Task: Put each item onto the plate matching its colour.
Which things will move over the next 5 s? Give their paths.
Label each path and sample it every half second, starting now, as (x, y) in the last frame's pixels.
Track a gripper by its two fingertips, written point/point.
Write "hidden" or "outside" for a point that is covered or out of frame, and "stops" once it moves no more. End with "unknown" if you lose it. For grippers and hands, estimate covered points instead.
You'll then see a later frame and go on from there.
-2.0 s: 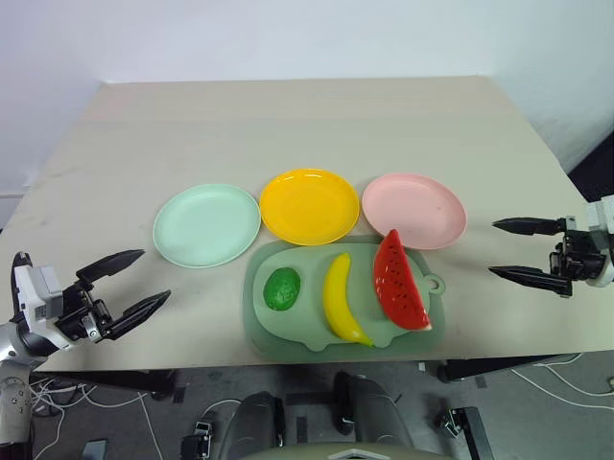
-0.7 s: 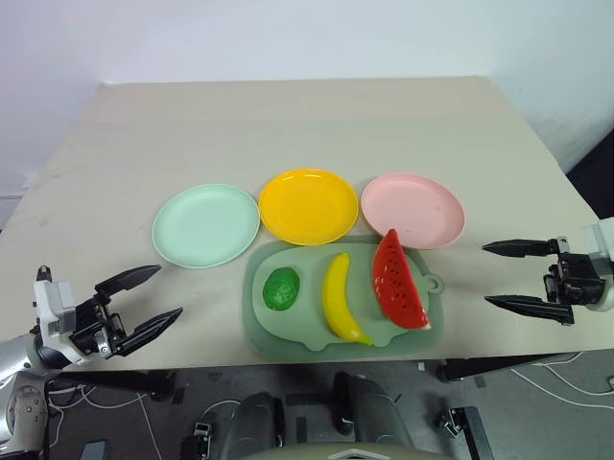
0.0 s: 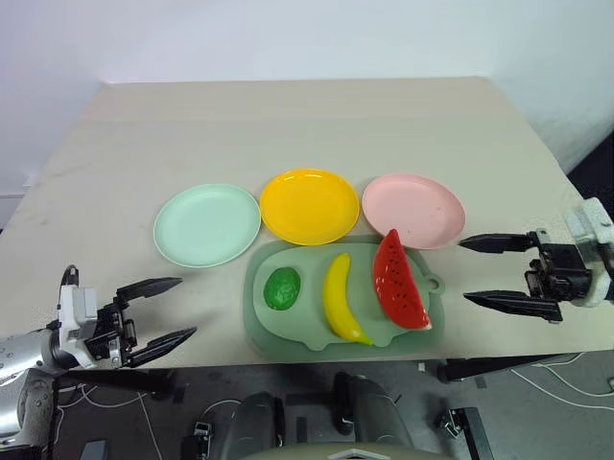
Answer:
red watermelon slice: (398, 285) (398, 285) (400, 286) (400, 291) (402, 284) (410, 250) (417, 215) (422, 196) (424, 197) stops
left gripper: (183, 280)/(197, 328) (194, 274)/(209, 322) (195, 271)/(212, 318) (201, 269)/(219, 315) (206, 264)/(225, 308) (207, 260)/(227, 304) (209, 256)/(229, 300) (210, 251)/(230, 295) (207, 254)/(227, 297) (204, 258)/(224, 300) (201, 261)/(221, 303)
right gripper: (459, 243)/(463, 295) (427, 235)/(410, 264) (403, 255)/(380, 275) (393, 273)/(371, 296) (398, 265)/(376, 286) (423, 217)/(396, 238) (448, 169)/(416, 190) (451, 142)/(417, 165) (411, 188)/(383, 214) (371, 233)/(349, 264) (344, 264)/(324, 297)

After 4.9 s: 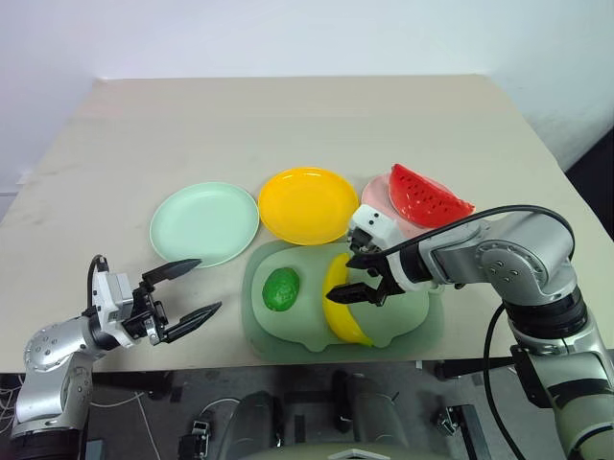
yellow banana: (339, 303) (334, 304) (332, 303) (329, 286) (339, 239) (338, 255) (327, 234) (315, 199) (310, 195) (311, 205) (312, 208)
yellow plate: (309, 206) (309, 206) (309, 206) (309, 206) (310, 184) (306, 194) (307, 200) (310, 204) stops
left gripper: (201, 261)/(222, 303) (200, 263)/(219, 305) (200, 262)/(219, 303) (203, 259)/(223, 301) (206, 257)/(226, 299) (208, 256)/(227, 298) (208, 255)/(227, 297) (207, 255)/(226, 295) (208, 254)/(227, 297) (212, 249)/(232, 292) (218, 242)/(237, 286)
right gripper: (345, 264)/(325, 296) (338, 267)/(317, 300) (332, 274)/(313, 306) (335, 276)/(322, 300) (348, 232)/(331, 252) (347, 246)/(331, 269) (335, 226)/(318, 246) (321, 192)/(302, 208) (317, 190)/(300, 207) (322, 193)/(301, 212) (369, 166)/(349, 191)

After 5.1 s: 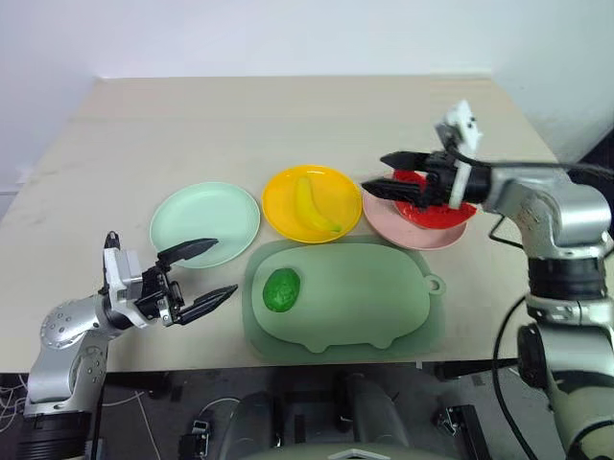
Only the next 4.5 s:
green lime: (281, 288) (281, 288) (281, 289) (282, 289) (283, 289) (272, 260) (216, 210) (200, 218) (201, 228) (194, 228)
left gripper: (219, 241)/(238, 285) (229, 241)/(246, 288) (260, 250)/(271, 299) (277, 257)/(289, 301) (295, 263)/(307, 303) (288, 238)/(300, 270) (224, 191)/(246, 212) (203, 200)/(225, 218) (192, 194)/(224, 216) (172, 195)/(204, 229)
right gripper: (380, 159)/(361, 185) (439, 207)/(432, 251) (466, 230)/(460, 279) (459, 232)/(451, 279) (451, 234)/(443, 280) (448, 235)/(439, 281) (440, 232)/(431, 278) (438, 232)/(430, 280) (434, 232)/(426, 280) (426, 231)/(418, 278)

